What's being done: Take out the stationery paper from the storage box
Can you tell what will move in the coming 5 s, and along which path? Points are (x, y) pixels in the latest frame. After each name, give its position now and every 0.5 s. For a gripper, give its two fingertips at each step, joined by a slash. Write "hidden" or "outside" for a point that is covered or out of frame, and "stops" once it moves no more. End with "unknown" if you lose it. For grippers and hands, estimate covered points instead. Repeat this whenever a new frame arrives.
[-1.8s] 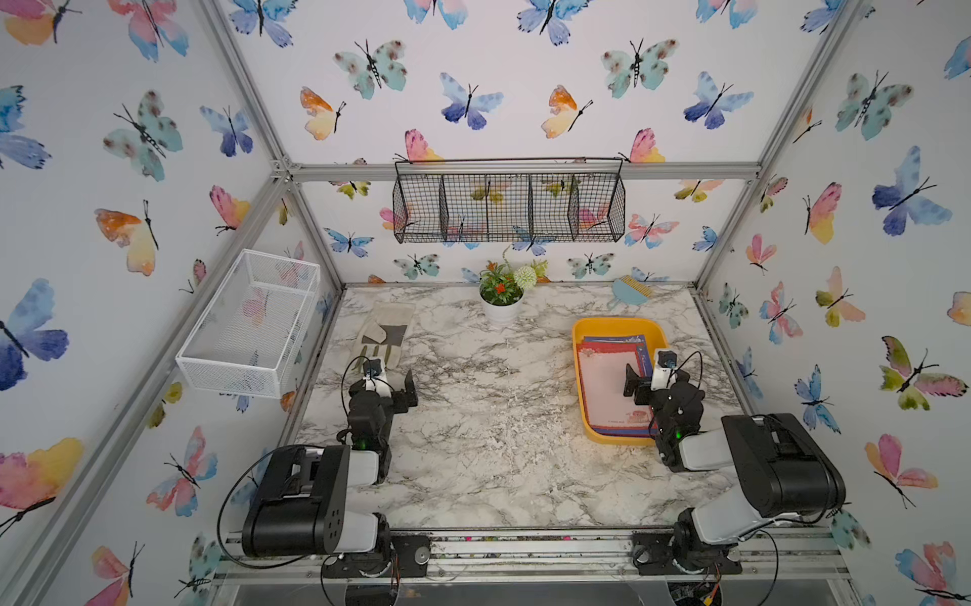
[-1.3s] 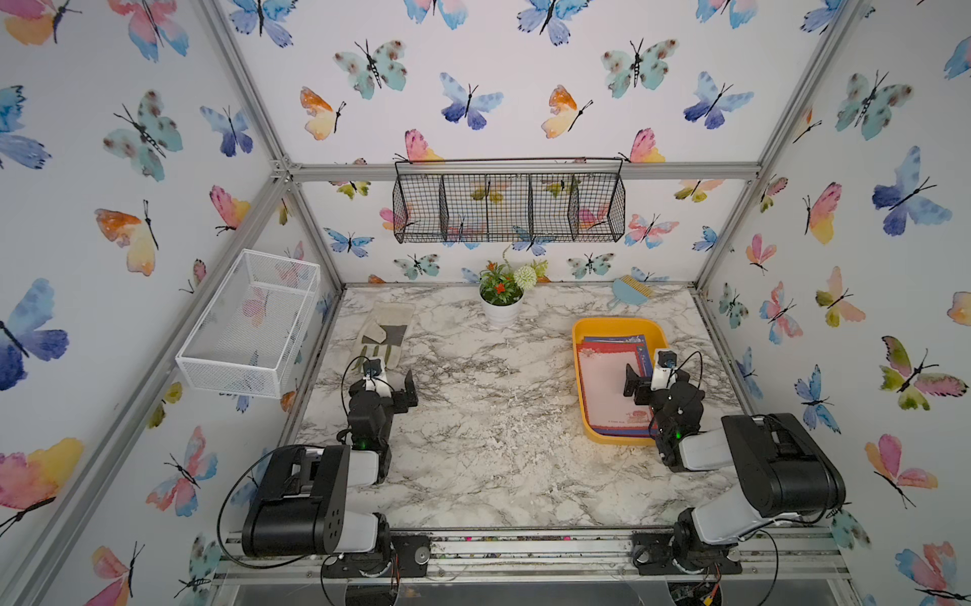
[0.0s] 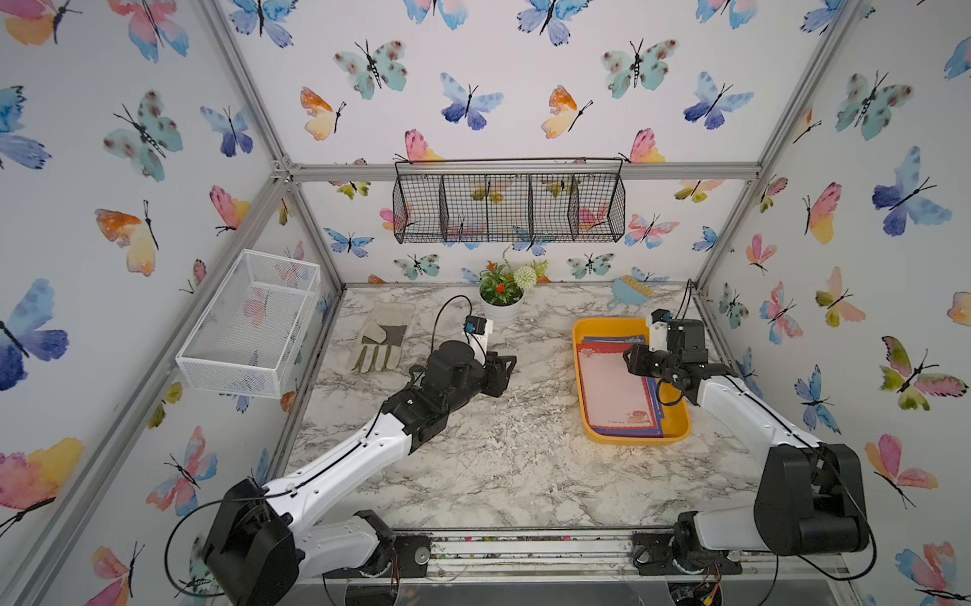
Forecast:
robot's left gripper: (497, 355)/(514, 359) (526, 366)/(540, 367) (542, 371)/(554, 371) (553, 373)/(565, 371) (561, 375)/(572, 373) (564, 379)/(575, 377) (567, 381)/(578, 379) (569, 382)/(579, 380) (570, 384)/(580, 383) stops
robot's right gripper: (624, 353)/(638, 356) (625, 356)/(639, 359) (634, 356)/(648, 359) (631, 361)/(645, 364) (630, 368)/(643, 371) (629, 371)/(643, 373) (629, 372)/(643, 375) (628, 372)/(643, 375) (630, 372)/(641, 374) (627, 372)/(634, 373) (627, 371)/(634, 373)

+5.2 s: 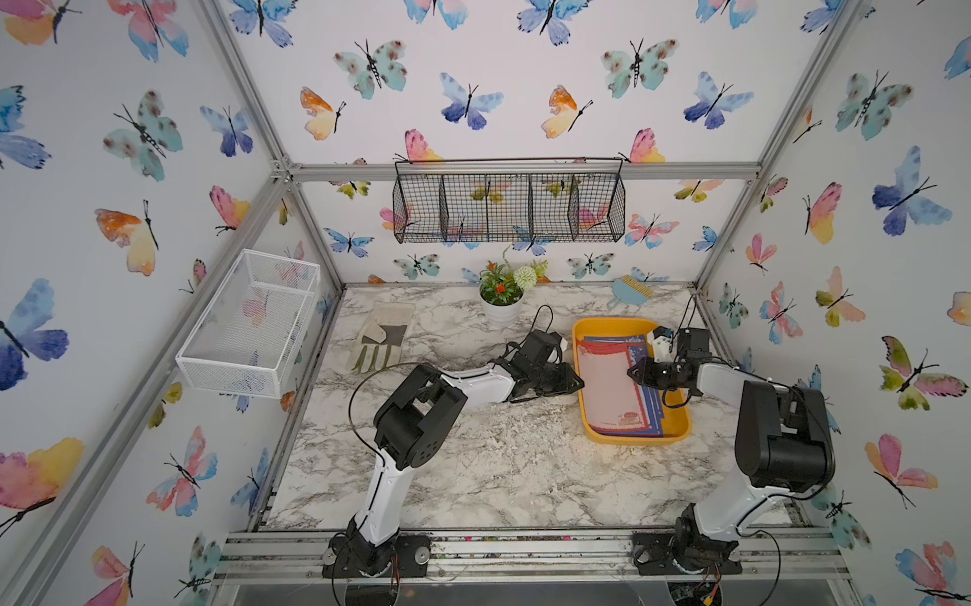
red-bordered stationery paper: (610, 383) (607, 386) (609, 388) (609, 387) (619, 368) (634, 322) (585, 279) (545, 285) (520, 305) (509, 315) (502, 316)
robot's left gripper: (578, 386)/(583, 385) (579, 385)/(584, 384) (582, 384)/(585, 384) (582, 385)/(587, 384) (571, 385)/(591, 381) (546, 332)/(566, 334) (461, 295)/(479, 307) (478, 307)/(486, 330) (488, 316)/(490, 333) (488, 327)/(489, 328) (478, 320)/(478, 321)
robot's right gripper: (627, 371)/(634, 373) (621, 372)/(625, 374) (617, 377)/(621, 380) (617, 376)/(619, 378) (638, 360)/(639, 360) (646, 309)/(646, 309) (609, 271)/(609, 270) (583, 282)/(583, 282) (557, 296)/(557, 296) (548, 306)/(548, 305) (548, 309)/(549, 295)

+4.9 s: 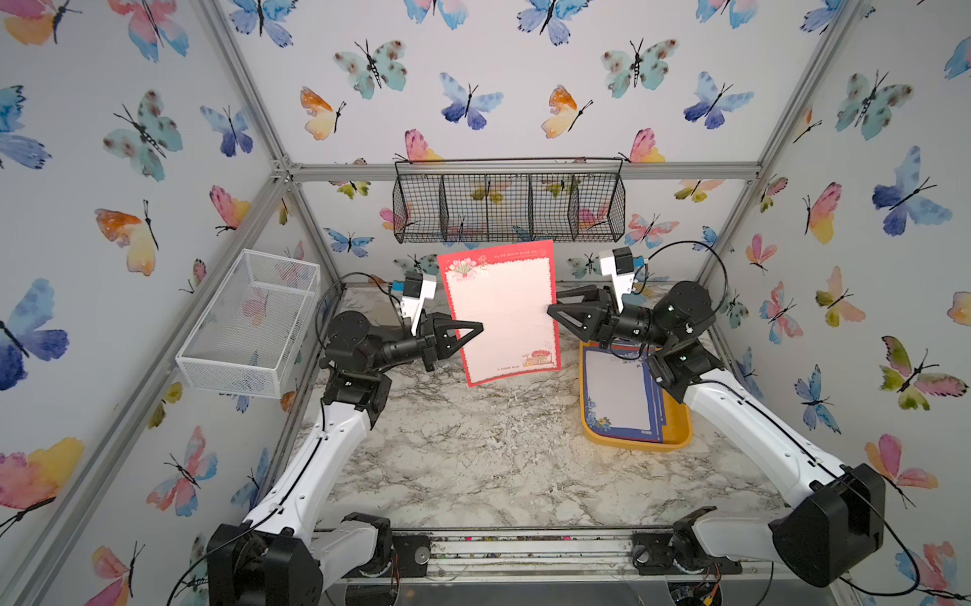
red-bordered stationery paper: (502, 314) (497, 332) (491, 356) (484, 377) (476, 388) (470, 398) stops
robot's left gripper: (481, 324)/(481, 324) (476, 328)/(476, 328) (477, 358)/(477, 358) (470, 378)/(470, 378) (457, 391)/(457, 391) (451, 399)/(456, 397) (440, 395)/(456, 390) (413, 382)/(433, 379) (478, 324)/(499, 328) (538, 347)/(555, 352) (551, 363)/(567, 366)
robot's right gripper: (548, 308)/(548, 297) (558, 299)/(569, 289) (556, 320)/(569, 316) (554, 332)/(567, 330) (553, 343)/(566, 343) (555, 348)/(568, 348) (556, 341)/(570, 341) (569, 342)/(587, 341) (591, 340)/(610, 338) (611, 357)/(628, 355) (626, 364)/(642, 366)

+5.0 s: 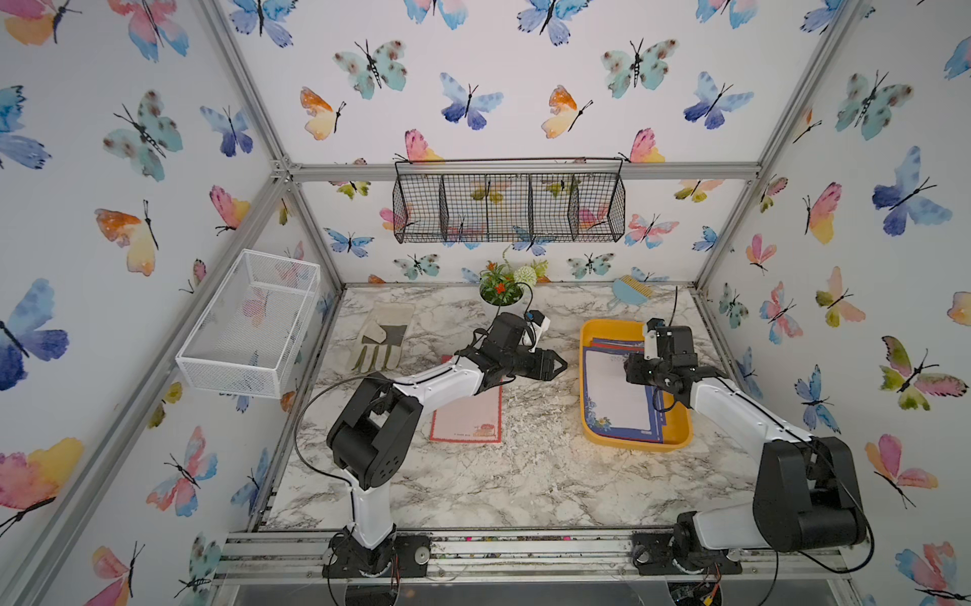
robot's left gripper: (551, 363)/(567, 366) (568, 374)/(584, 376) (567, 381)/(582, 381) (568, 381)/(582, 382) (569, 384)/(583, 385) stops
robot's right gripper: (626, 364)/(642, 366) (631, 370)/(647, 374) (632, 375)/(648, 380) (631, 378)/(647, 383) (629, 378)/(645, 383) (622, 379)/(635, 384) (620, 378)/(632, 384) (620, 378)/(632, 384) (614, 378)/(623, 384) (612, 377)/(618, 382) (619, 382)/(621, 383)

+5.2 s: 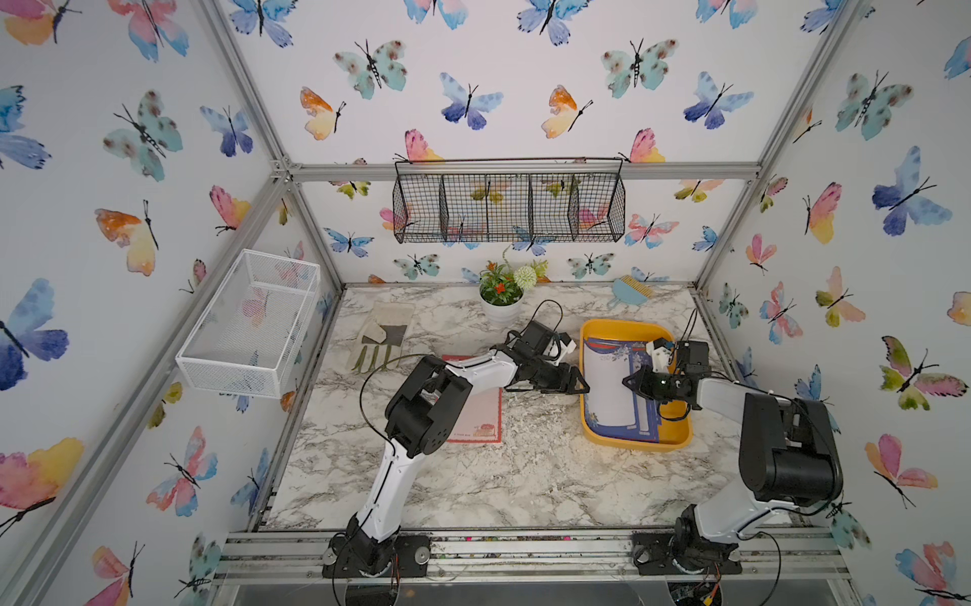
blue-bordered stationery paper: (611, 389) (617, 376) (649, 329) (604, 288) (568, 280) (538, 280) (516, 289) (515, 294) stops
robot's left gripper: (572, 390)/(589, 390) (563, 361)/(583, 365) (512, 300)/(533, 306) (454, 285)/(474, 297) (469, 285)/(482, 308) (478, 289)/(484, 306) (483, 293)/(487, 304) (486, 296)/(487, 303) stops
robot's right gripper: (623, 380)/(623, 380) (637, 365)/(637, 365) (663, 319)/(663, 320) (618, 279)/(619, 279) (582, 281)/(582, 280) (565, 281)/(565, 280) (549, 289)/(549, 288) (546, 295)/(546, 295) stops

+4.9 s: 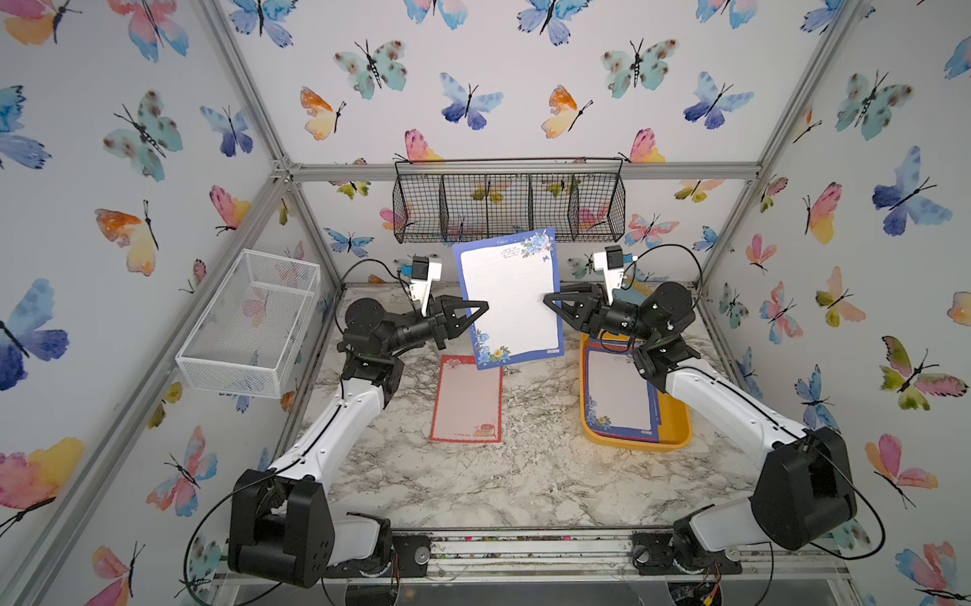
blue-bordered stationery paper: (510, 298) (507, 295) (482, 364) (469, 395) (467, 398) (467, 401) stops
robot's left gripper: (487, 303)/(487, 303) (487, 295)/(487, 295) (469, 357)/(469, 357) (452, 384)/(453, 384) (454, 388)/(454, 388) (453, 391)/(453, 391) (449, 394)/(453, 391) (435, 396)/(448, 389) (420, 375)/(435, 370) (434, 328)/(451, 326) (528, 314)/(545, 319)
robot's right gripper: (544, 297)/(544, 291) (557, 291)/(568, 282) (565, 297)/(578, 290) (562, 303)/(576, 297) (562, 309)/(576, 302) (562, 311)/(576, 305) (564, 312)/(578, 306) (568, 312)/(582, 307) (572, 311)/(588, 307) (583, 314)/(602, 311) (609, 340)/(630, 340)

